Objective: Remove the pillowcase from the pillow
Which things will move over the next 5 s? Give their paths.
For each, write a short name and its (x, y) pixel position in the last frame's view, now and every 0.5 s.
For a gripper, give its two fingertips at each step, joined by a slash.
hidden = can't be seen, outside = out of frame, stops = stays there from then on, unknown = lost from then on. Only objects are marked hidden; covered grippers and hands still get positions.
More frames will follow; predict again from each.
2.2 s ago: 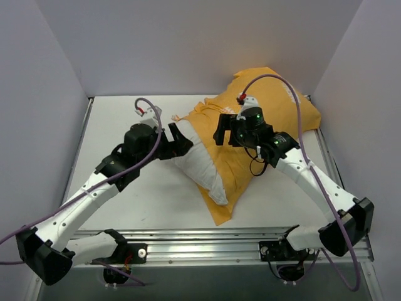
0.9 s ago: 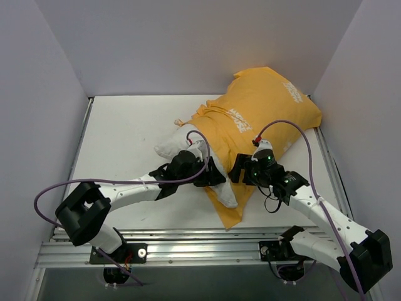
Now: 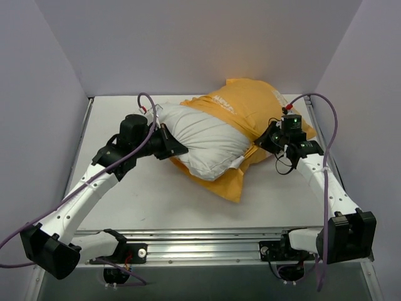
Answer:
white pillow: (230, 128) (231, 117) (234, 115) (230, 123) (227, 143) (224, 158) (223, 162) (224, 164) (213, 169) (202, 174) (200, 168)
orange pillowcase: (245, 126) (248, 125) (251, 121) (255, 118) (246, 123) (233, 128) (235, 128) (242, 129) (249, 138) (258, 147) (258, 152)
robot's left gripper: (186, 149)/(186, 149) (203, 124)/(203, 123) (211, 123)/(211, 123) (185, 130)/(186, 130) (172, 173)/(176, 171) (152, 167)/(170, 166) (176, 168)/(193, 171) (185, 177)/(185, 177) (169, 156)/(170, 156) (151, 163)/(151, 163) (169, 138)/(191, 147)
robot's right gripper: (256, 142)/(256, 142) (237, 158)/(252, 159) (226, 158)/(235, 157) (257, 145)/(257, 145) (262, 153)/(266, 157) (271, 140)/(288, 147) (206, 130)/(225, 122) (196, 145)/(200, 140) (251, 106)/(251, 106) (257, 117)/(257, 117) (248, 122)/(267, 123)

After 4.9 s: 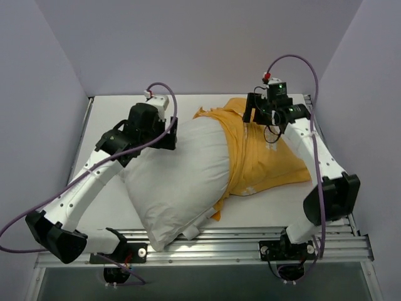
white pillow: (200, 168) (200, 166) (198, 163) (201, 159) (202, 162) (193, 182) (184, 180) (151, 156) (147, 155) (161, 162) (164, 163)
orange pillowcase: (258, 152) (257, 149) (255, 144) (258, 137) (257, 127) (268, 143) (294, 135) (320, 115) (294, 129) (268, 154) (270, 157)
robot's left gripper: (153, 136)/(176, 141) (199, 170)/(214, 189) (210, 171)/(210, 172) (209, 161)/(210, 161) (187, 156)/(187, 156) (174, 177)/(175, 177) (156, 177)/(157, 177) (129, 119)/(130, 119) (150, 112)/(150, 112) (181, 158)/(181, 158) (178, 150)/(192, 151)
robot's right gripper: (245, 118)/(260, 119) (247, 154)/(267, 154) (235, 178)/(252, 177) (227, 176)/(237, 175) (283, 140)/(283, 140) (296, 151)/(296, 151) (334, 120)/(334, 120) (357, 60)/(357, 60) (259, 81)/(259, 81) (225, 180)/(225, 180) (210, 150)/(224, 150)

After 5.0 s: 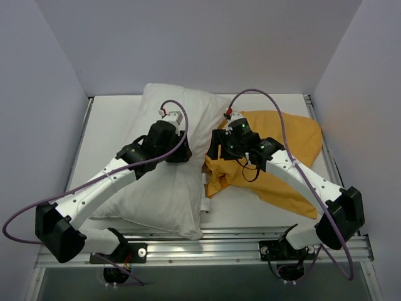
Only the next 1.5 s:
robot's left gripper: (181, 153)/(191, 154) (116, 103)/(144, 100) (30, 115)/(67, 106) (23, 126)/(61, 115)
robot's right gripper: (209, 153)/(222, 153) (272, 98)/(302, 105) (368, 116)/outside (358, 123)/(394, 139)

